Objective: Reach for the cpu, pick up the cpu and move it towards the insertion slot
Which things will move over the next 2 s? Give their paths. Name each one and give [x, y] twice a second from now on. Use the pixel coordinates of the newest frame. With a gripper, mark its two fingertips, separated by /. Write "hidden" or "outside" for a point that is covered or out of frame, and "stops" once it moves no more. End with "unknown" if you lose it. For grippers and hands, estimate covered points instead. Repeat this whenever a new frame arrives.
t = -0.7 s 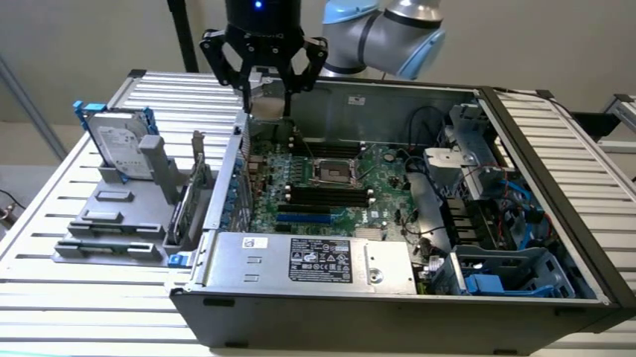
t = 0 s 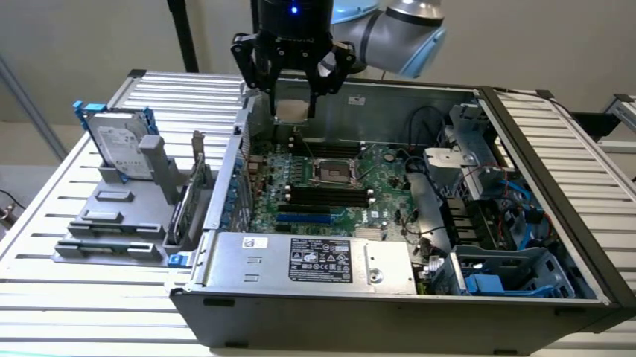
square silver CPU chip: [292, 111] [308, 114] [321, 113] [328, 109] [335, 105]
black robot gripper: [274, 114]/[310, 116] [291, 117]/[326, 119] [304, 116]/[338, 118] [312, 112]/[345, 114] [320, 108]/[351, 110]

